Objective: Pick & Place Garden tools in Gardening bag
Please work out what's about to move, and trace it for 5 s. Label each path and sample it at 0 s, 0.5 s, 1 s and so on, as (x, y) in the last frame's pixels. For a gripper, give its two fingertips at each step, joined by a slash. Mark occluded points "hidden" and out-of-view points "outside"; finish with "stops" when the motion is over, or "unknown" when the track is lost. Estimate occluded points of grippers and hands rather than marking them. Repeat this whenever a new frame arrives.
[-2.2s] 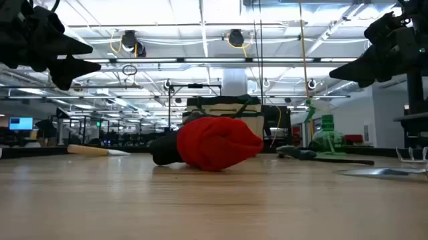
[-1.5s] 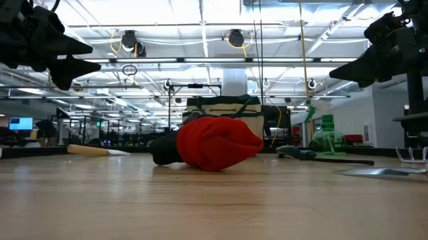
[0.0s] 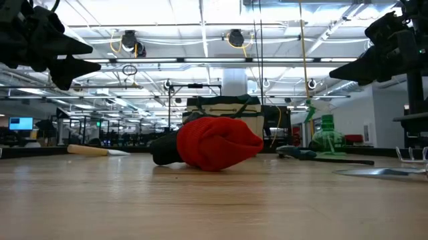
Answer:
robot's right gripper: (331, 75)/(331, 75) (329, 75)/(329, 75) (329, 75)/(329, 75) (326, 43)/(326, 43) (331, 19)/(331, 19) (318, 17)/(318, 17) (309, 45)/(309, 45) (316, 81)/(321, 80) (318, 93)/(329, 91) (317, 102)/(329, 100) (316, 117)/(327, 113)

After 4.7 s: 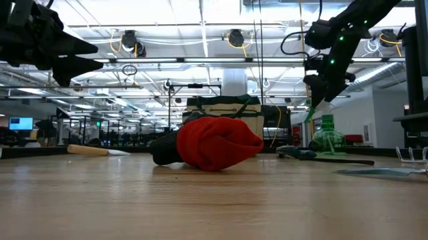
green spray bottle: (326, 131) (326, 131) (326, 131) (328, 129) (305, 109) (266, 34) (249, 42) (232, 50) (237, 75) (239, 83) (240, 89)
robot's right gripper: (313, 108)/(324, 104) (317, 120)/(327, 116) (317, 119)/(324, 117) (318, 117)/(321, 116) (306, 90)/(307, 91) (280, 19)/(280, 22) (258, 11)/(258, 14) (238, 26)/(239, 28) (241, 62)/(242, 63) (241, 69)/(241, 70) (241, 76)/(241, 76)

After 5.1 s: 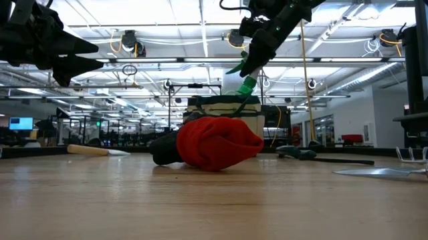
robot's right gripper: (241, 75)/(241, 76) (239, 74)/(239, 75) (239, 73)/(239, 75) (239, 74)/(240, 75) (237, 56)/(234, 61) (228, 42)/(226, 50) (215, 61)/(217, 70) (205, 67)/(215, 84) (197, 56)/(214, 78) (193, 102)/(211, 115) (182, 127)/(202, 137)

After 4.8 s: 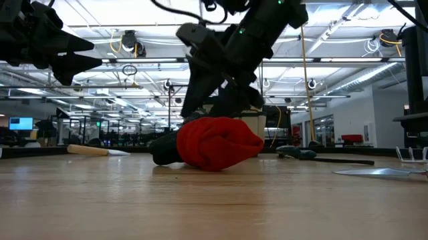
red and black gloves: (207, 143) (211, 144) (215, 145) (190, 64) (204, 25) (218, 47) (227, 72) (231, 81) (231, 83) (230, 85) (228, 90)
robot's right gripper: (185, 115)/(204, 127) (178, 145)/(197, 154) (184, 151)/(192, 154) (156, 64)/(157, 65) (192, 10)/(193, 11) (208, 40)/(208, 40) (218, 66)/(219, 66) (224, 77)/(225, 77) (221, 76)/(222, 76) (220, 77)/(224, 77) (218, 77)/(226, 77)

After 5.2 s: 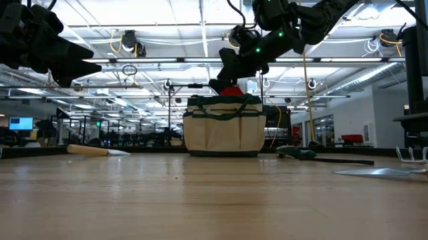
robot's right gripper: (218, 77)/(226, 77) (226, 91)/(228, 91) (224, 91)/(225, 91) (219, 96)/(220, 96) (215, 95)/(221, 96) (211, 74)/(218, 77) (216, 30)/(222, 35) (246, 17)/(247, 18) (298, 48)/(298, 48) (426, 72)/(426, 72) outside

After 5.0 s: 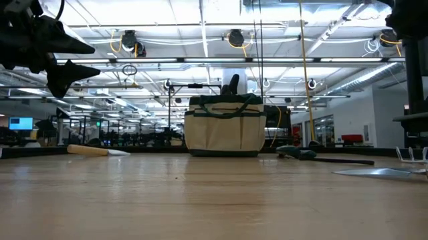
wooden-handled hand rake: (423, 159) (423, 159) (423, 159) (423, 159) (425, 159) (425, 159) (422, 159) (409, 153) (368, 125) (312, 81) (272, 38)
robot's left gripper: (100, 72)/(94, 52) (100, 72)/(94, 51) (100, 72)/(94, 51) (100, 72)/(94, 51) (100, 72)/(94, 51) (100, 72)/(94, 51) (100, 72)/(94, 51) (100, 72)/(94, 51) (102, 63)/(95, 39) (103, 40)/(94, 13) (105, 33)/(97, 7)
robot's right gripper: outside outside outside outside outside outside outside outside (372, 126)/(379, 131) (291, 76)/(294, 81) (246, 21)/(248, 24)

